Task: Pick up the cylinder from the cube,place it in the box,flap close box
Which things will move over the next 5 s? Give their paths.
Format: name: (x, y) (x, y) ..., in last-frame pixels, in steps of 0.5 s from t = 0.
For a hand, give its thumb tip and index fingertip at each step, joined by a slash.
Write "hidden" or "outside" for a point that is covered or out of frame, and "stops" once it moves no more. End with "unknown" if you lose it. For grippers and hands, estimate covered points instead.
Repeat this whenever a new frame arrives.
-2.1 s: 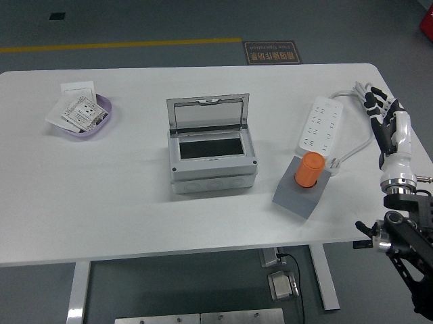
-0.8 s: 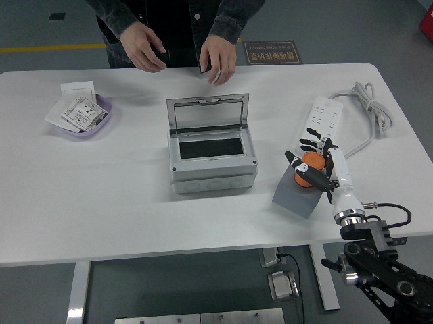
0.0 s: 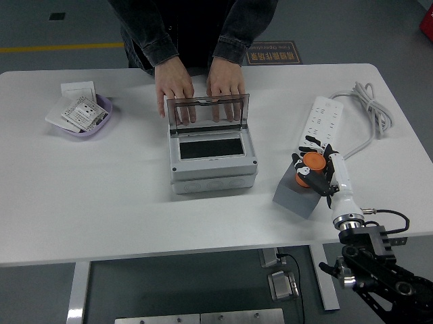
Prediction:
orange cylinder: (311, 169) (312, 169) (309, 161) (293, 144) (257, 130) (219, 123) (210, 141) (209, 136) (211, 137) (213, 148) (213, 155)
white and black robot hand: (294, 155)/(306, 137) (301, 157)/(300, 146) (297, 148)/(294, 139) (277, 136)/(273, 127) (238, 131)/(234, 120) (203, 131)/(198, 116) (191, 148)/(187, 136) (191, 142)/(186, 131) (189, 140)/(186, 130) (179, 148)/(187, 130) (176, 130)/(192, 108)

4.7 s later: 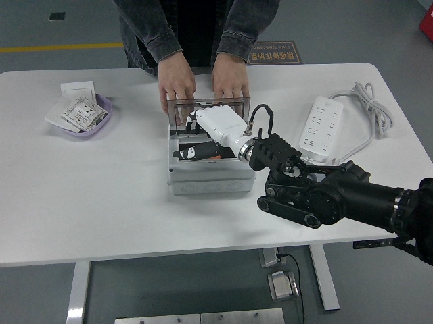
transparent hinged box lid: (208, 115) (208, 115) (208, 115) (208, 115) (208, 118) (208, 121) (209, 127) (209, 130) (210, 141) (210, 146) (210, 146)
white and black robot hand: (174, 154)/(188, 130) (177, 113)/(194, 93) (184, 79)/(203, 63) (196, 82)/(216, 70) (191, 105)/(210, 92) (188, 123)/(207, 109) (191, 134)/(210, 119) (194, 138)/(212, 124) (196, 142)/(214, 129) (214, 132)/(232, 121) (266, 108)/(280, 103)
human hand on the left: (194, 92)/(191, 115) (194, 92)/(191, 113) (194, 92)/(191, 112) (194, 92)/(191, 111) (194, 92)/(191, 111) (194, 91)/(191, 110) (195, 92)/(191, 110) (195, 89)/(195, 109) (70, 36)/(67, 46) outside outside
human hand on the right: (214, 92)/(217, 123) (214, 92)/(217, 123) (214, 92)/(217, 124) (214, 92)/(217, 124) (213, 92)/(217, 124) (212, 91)/(217, 123) (212, 92)/(217, 123) (210, 92)/(216, 121) (204, 98)/(215, 122) (167, 80)/(185, 89) outside

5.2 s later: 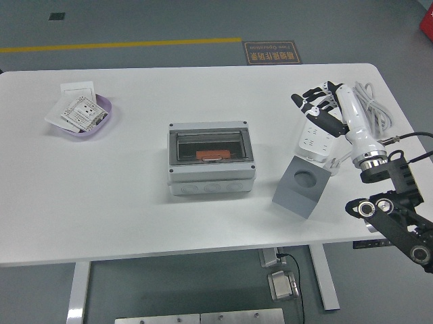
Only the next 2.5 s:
white and black robot hand: (293, 97)/(304, 95) (399, 75)/(380, 84) (429, 74)/(409, 73) (432, 70)/(421, 66) (432, 70)/(431, 68) outside

